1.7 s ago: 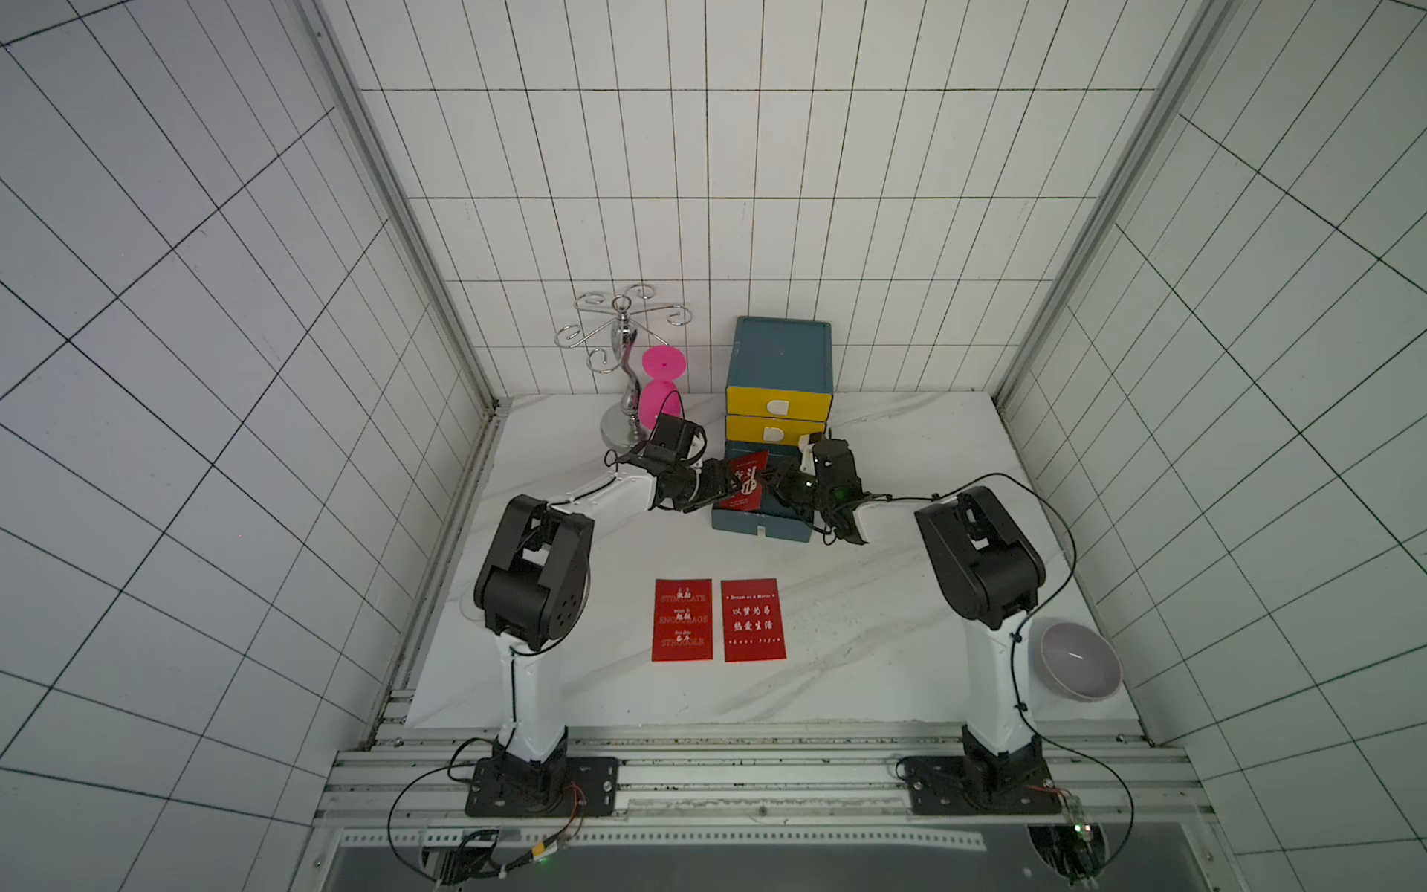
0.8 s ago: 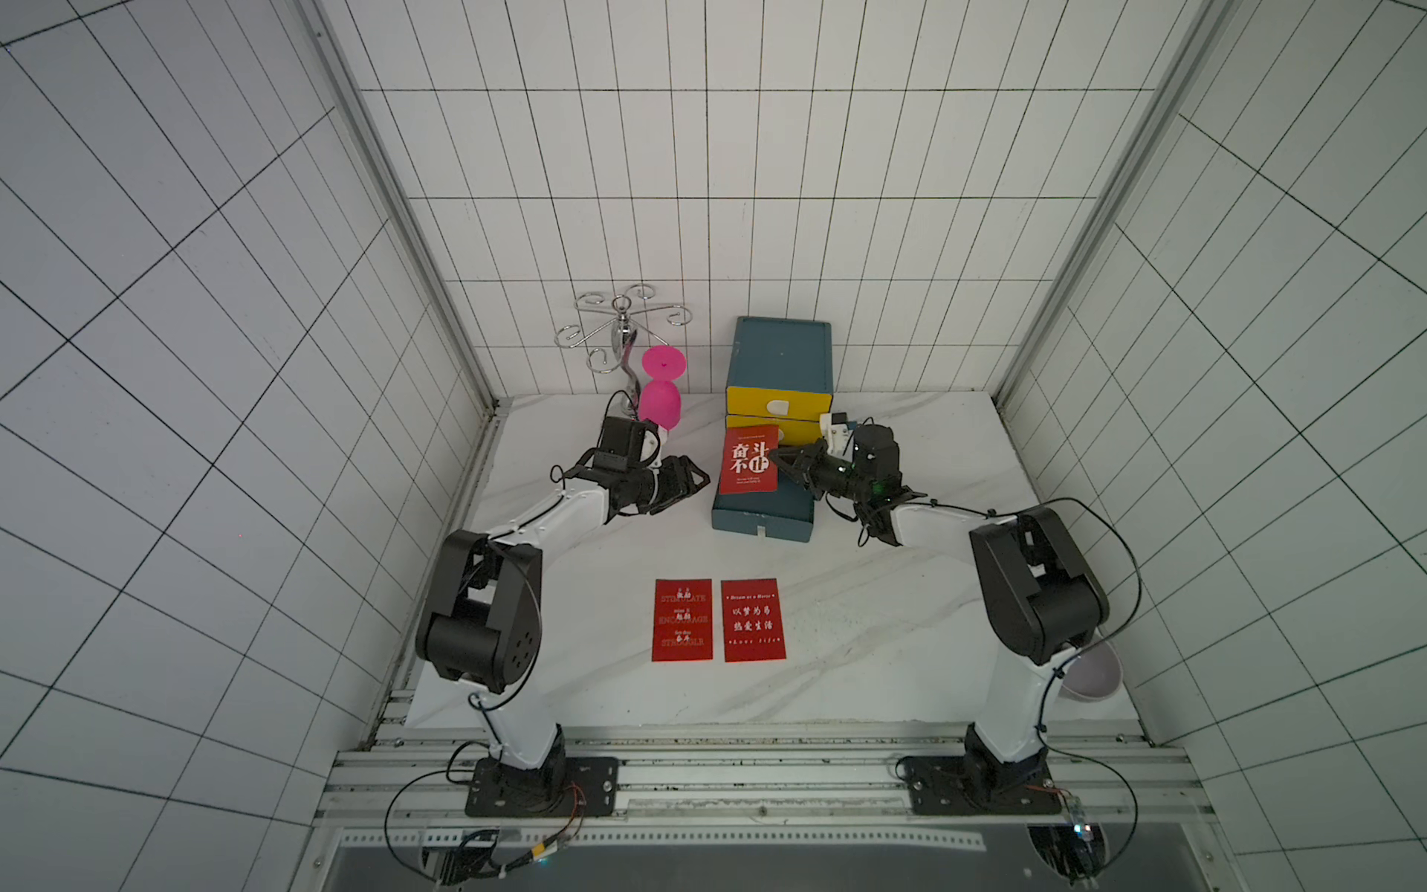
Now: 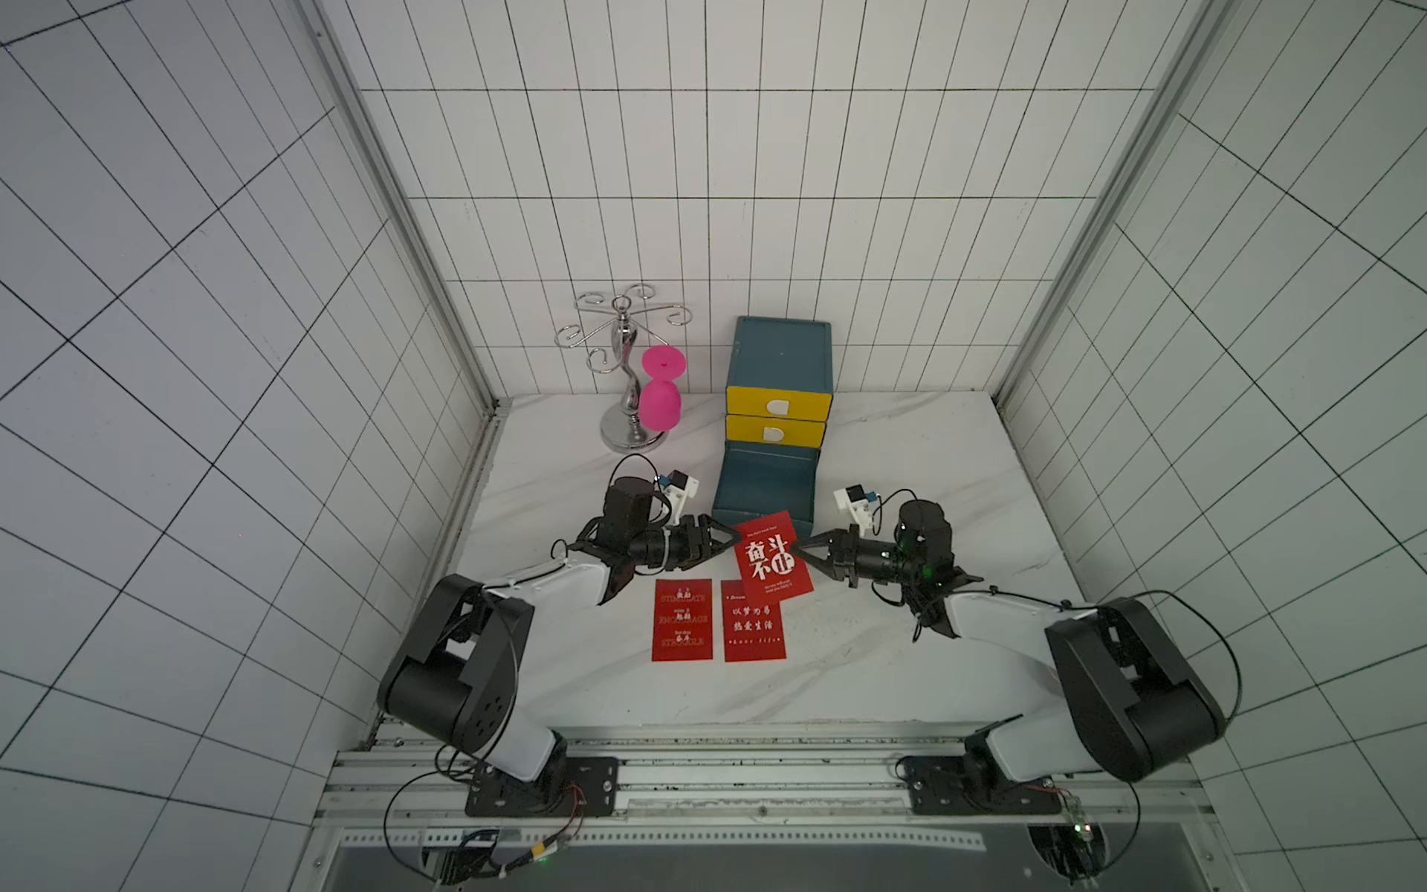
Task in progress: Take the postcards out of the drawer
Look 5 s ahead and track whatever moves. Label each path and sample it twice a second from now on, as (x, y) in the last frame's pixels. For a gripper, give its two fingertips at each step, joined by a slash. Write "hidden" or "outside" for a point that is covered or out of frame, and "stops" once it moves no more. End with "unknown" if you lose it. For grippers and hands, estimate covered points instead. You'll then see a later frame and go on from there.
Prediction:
red postcard with large white characters: (774, 557) (776, 567) (779, 576) (793, 591) (808, 607) (818, 617) stops
robot's left gripper: (724, 545)/(740, 537) (744, 542)/(752, 538) (753, 547)/(754, 546) (767, 565)/(768, 565) (788, 570)/(789, 570) (796, 588)/(798, 588) (789, 584)/(800, 581) (783, 589)/(796, 586) (782, 584)/(796, 581) (744, 544)/(757, 540) (691, 536)/(706, 531)
robot's right gripper: (791, 546)/(792, 547) (795, 562)/(796, 563) (797, 567)/(798, 568) (819, 552)/(839, 574) (855, 532)/(876, 556) (857, 525)/(874, 549) (857, 523)/(874, 548) (856, 530)/(874, 557) (855, 533)/(874, 560) (857, 535)/(881, 566) (857, 433)/(884, 462)

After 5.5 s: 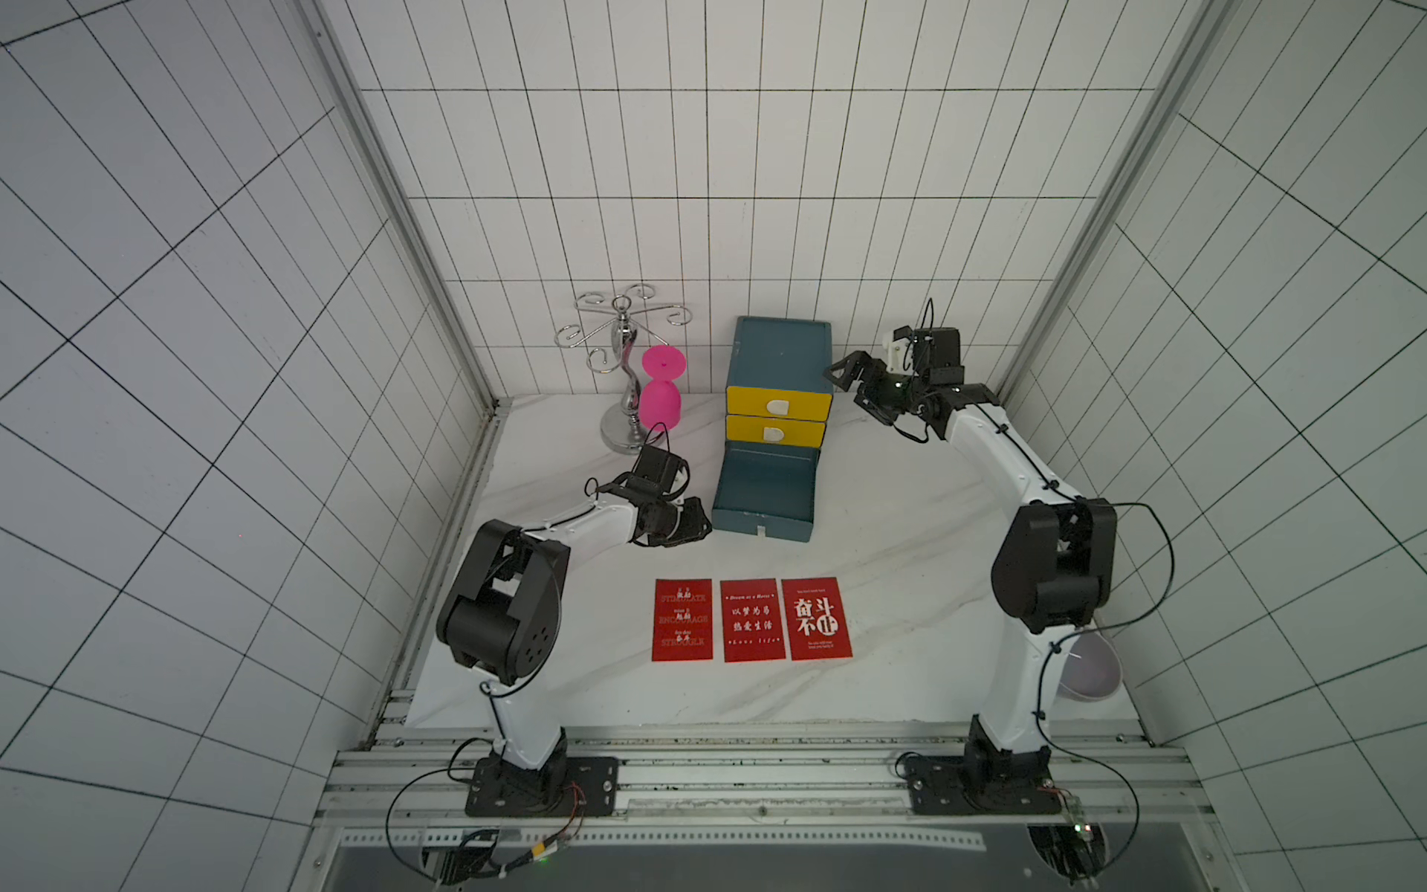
teal drawer: (765, 491) (765, 490) (765, 488) (765, 484) (768, 476) (770, 464) (773, 449) (774, 439) stops
robot's left gripper: (696, 533)/(711, 529) (703, 519)/(718, 515) (709, 519)/(724, 516) (717, 523)/(733, 517) (734, 506)/(749, 499) (740, 506)/(754, 498) (744, 484)/(756, 475) (746, 472)/(757, 462) (746, 470)/(757, 460) (730, 473)/(744, 463) (666, 456)/(689, 448)

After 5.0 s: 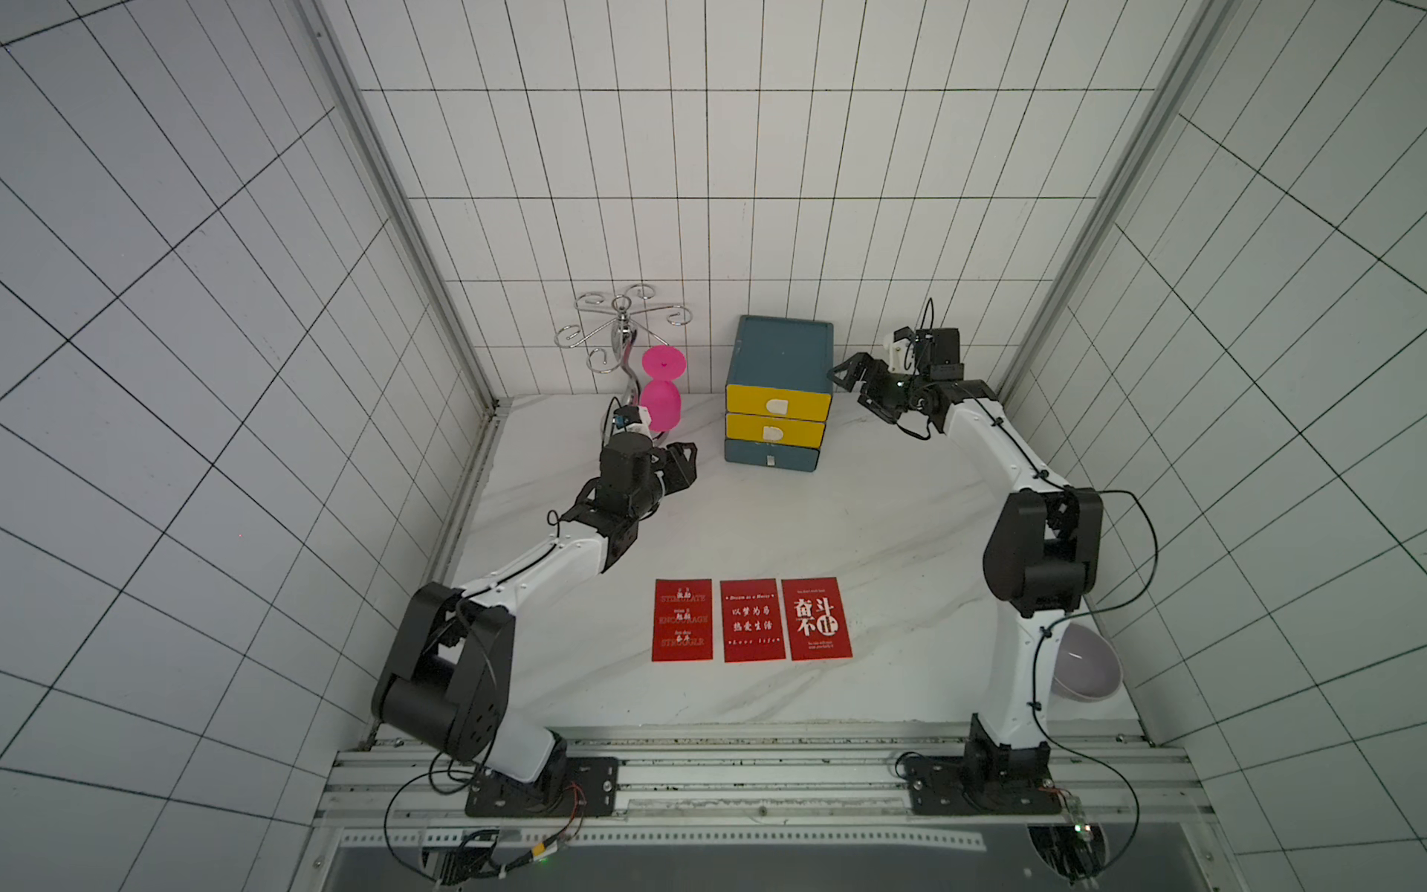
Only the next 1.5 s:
robot's left gripper: (671, 456)/(692, 447) (544, 482)/(598, 465) (524, 533)/(576, 516) (532, 512)/(583, 499)
robot's right gripper: (831, 372)/(861, 397) (902, 420)/(951, 434) (911, 514)/(965, 522) (909, 513)/(962, 518)

